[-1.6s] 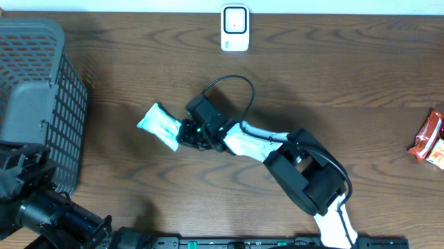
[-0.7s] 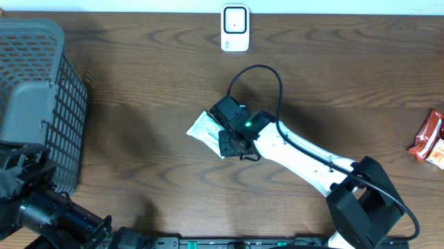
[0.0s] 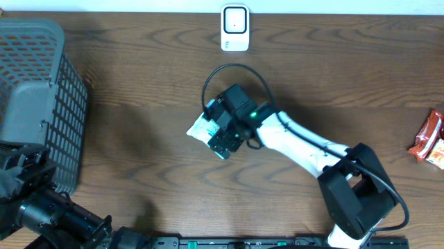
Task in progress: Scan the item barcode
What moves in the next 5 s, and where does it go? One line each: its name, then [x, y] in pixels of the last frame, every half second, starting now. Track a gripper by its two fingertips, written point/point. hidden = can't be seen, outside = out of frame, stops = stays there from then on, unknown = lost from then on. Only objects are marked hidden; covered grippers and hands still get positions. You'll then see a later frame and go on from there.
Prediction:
light teal wipes packet: [210, 133] [210, 133] [208, 138] [200, 137] [207, 132] [209, 131] [207, 133] [206, 136] hidden [239, 120] [220, 133]
robot's right gripper: [212, 147]/[231, 123] [207, 145]/[222, 123] [210, 152]/[220, 137] [211, 139]/[211, 139] [230, 124]/[230, 124] [205, 130]/[225, 113] [201, 141]/[220, 125] [207, 137]/[208, 137] [259, 110]/[259, 110] [263, 113]/[263, 113] [221, 137]/[223, 136]

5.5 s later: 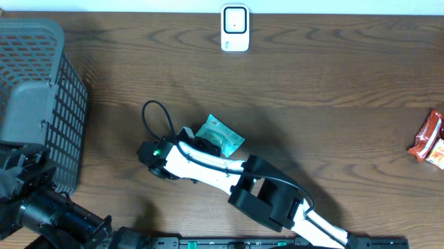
light teal wipes packet: [220, 136] [220, 136] [220, 136] [220, 136] [220, 136] [220, 136] [214, 145] [210, 155] stops
robot's right gripper: [209, 162]/[219, 151] [202, 137]/[229, 119] [202, 138]/[217, 126] [210, 121]/[210, 121] [214, 149]/[214, 149] [211, 125]/[211, 125] [218, 137]/[218, 137] [210, 148]/[210, 148] [197, 147]/[197, 147] [195, 165]/[195, 165] [200, 190]/[200, 190]

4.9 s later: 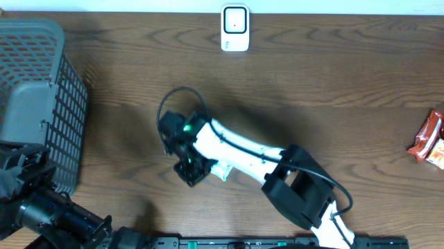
light teal wipes packet: [210, 158] [212, 153] [216, 144] [216, 144] [215, 144] [215, 144] [214, 144] [208, 137] [198, 109] [201, 94] [207, 89]
robot's right gripper: [195, 183]/[195, 183] [222, 166]/[222, 166] [205, 136]/[237, 133] [197, 117]/[224, 134] [205, 106]/[226, 125] [207, 117]/[227, 135] [207, 126]/[222, 138] [213, 131]/[213, 131] [198, 101]/[198, 101] [198, 91]/[198, 91] [187, 62]/[208, 68]

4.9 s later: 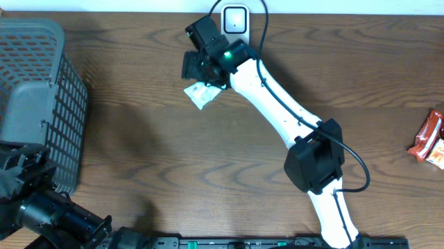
light teal wipes packet: [207, 89] [207, 89] [207, 89] [218, 109] [223, 116] [224, 118] [227, 131] [234, 149] [234, 149] [234, 150] [232, 153]
robot's right gripper: [186, 68]/[207, 73] [183, 62]/[202, 70] [191, 65]/[201, 70] [214, 94]/[222, 97] [213, 60]/[241, 73] [214, 89]/[214, 89] [221, 126]/[221, 126] [206, 127]/[232, 128] [218, 128]/[241, 142] [227, 128]/[241, 143] [223, 131]/[236, 146]

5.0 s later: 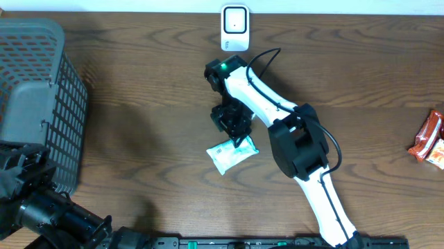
light teal wipes packet: [232, 153] [233, 154] [237, 152] [231, 101] [266, 37] [257, 14] [236, 2] [235, 4] stops
robot's right gripper: [223, 132]/[236, 147] [234, 153]/[234, 155] [236, 146]/[236, 146] [232, 89]/[232, 89] [258, 33]/[258, 34] outside [228, 1]/[229, 1] [225, 4]/[226, 3] [226, 2]/[227, 2] [233, 3]/[233, 2] outside

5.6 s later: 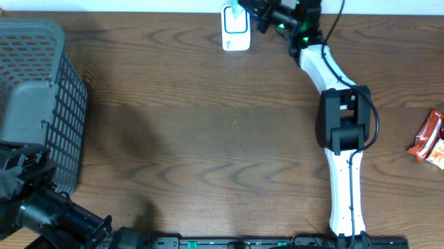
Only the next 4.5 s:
light teal wipes packet: [236, 6] [241, 6] [244, 6] [246, 6] hidden hidden hidden [403, 109] [403, 112] [402, 116]
robot's right gripper: outside [233, 20]/[234, 19] [238, 16]/[238, 15] outside outside outside [381, 56]/[382, 56] [395, 109]/[408, 111] [370, 69]/[407, 77] [332, 3]/[379, 2]

